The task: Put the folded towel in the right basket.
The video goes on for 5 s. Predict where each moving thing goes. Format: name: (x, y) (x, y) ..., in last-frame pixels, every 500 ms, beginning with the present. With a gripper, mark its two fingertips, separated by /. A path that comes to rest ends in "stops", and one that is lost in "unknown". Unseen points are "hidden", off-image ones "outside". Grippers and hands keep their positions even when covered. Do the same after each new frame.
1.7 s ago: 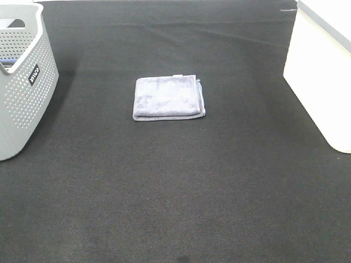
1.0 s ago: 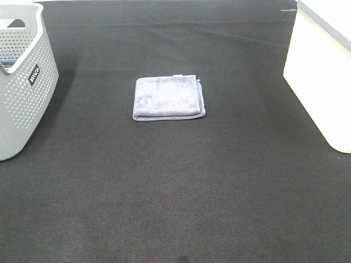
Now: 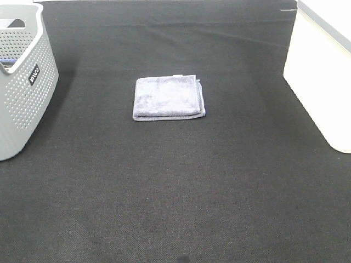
black robot gripper: outside outside outside outside outside outside outside (247, 2)/(275, 7) (230, 20)/(256, 27) (206, 69)/(229, 80) (196, 86)/(218, 97)

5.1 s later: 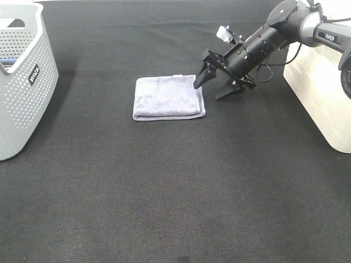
folded lavender towel: (169, 98) (169, 97) (169, 97) (171, 92) (199, 37) (242, 8) (288, 3) hidden hidden hidden hidden
black robot gripper: (195, 88)/(216, 99) (190, 91)/(210, 101) (186, 93)/(203, 98) (183, 90)/(196, 89) (190, 35)/(197, 35) outside outside outside outside outside outside

